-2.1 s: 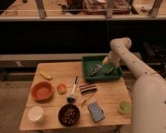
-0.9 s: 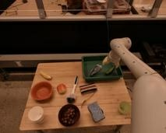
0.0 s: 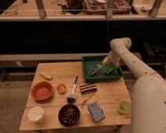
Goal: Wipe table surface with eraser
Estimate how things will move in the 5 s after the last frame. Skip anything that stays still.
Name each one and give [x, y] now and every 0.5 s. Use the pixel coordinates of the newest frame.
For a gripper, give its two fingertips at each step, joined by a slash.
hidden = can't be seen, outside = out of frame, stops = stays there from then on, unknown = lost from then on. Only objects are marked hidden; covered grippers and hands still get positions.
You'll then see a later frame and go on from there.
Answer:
robot's right gripper: [115, 67]/[103, 65] [115, 68]/[102, 66] [116, 68]/[102, 68] [114, 68]/[100, 65] [110, 65]/[96, 60] [104, 71]/[90, 64] [102, 74]/[88, 66] [99, 78]/[86, 70] [94, 89]/[81, 80] [92, 91]/[81, 81] [91, 92]/[82, 83]

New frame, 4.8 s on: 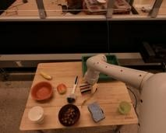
striped eraser: [88, 88] [88, 88] [87, 88] [89, 85] [95, 84] [100, 90] [104, 96] [109, 101] [113, 96] [111, 93] [103, 93]
robot's right gripper: [91, 92]/[81, 82] [91, 92]/[82, 83] [89, 89]/[85, 85] [87, 84]/[86, 83] [96, 80]/[95, 79] [105, 89]/[104, 88] [106, 94]/[106, 94] [109, 98]/[108, 97] [116, 96]/[115, 95] [111, 89]/[110, 88] [102, 90]/[101, 89]

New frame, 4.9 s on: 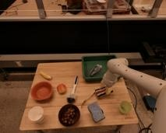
striped eraser: [103, 92] [104, 97] [113, 99] [115, 93] [115, 88] [108, 89] [108, 92] [110, 95] [115, 94] [117, 89] [112, 87]
robot's right gripper: [103, 89]/[103, 88] [104, 94]/[103, 94] [112, 96]/[112, 95] [116, 92]/[116, 91] [115, 86]/[115, 86] [107, 87]/[107, 86] [103, 90]/[102, 89] [110, 93]/[109, 92] [115, 92]/[114, 91] [118, 87]/[117, 87] [112, 85]/[111, 84]

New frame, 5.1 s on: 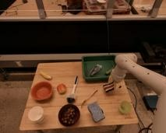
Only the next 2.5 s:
striped eraser: [111, 86] [105, 90] [107, 95] [114, 97] [116, 93] [119, 89]
robot's right gripper: [111, 85]/[110, 84] [104, 87]/[104, 87] [107, 93]/[106, 93] [113, 96]/[113, 95] [119, 93]/[119, 92] [119, 88]/[118, 87]

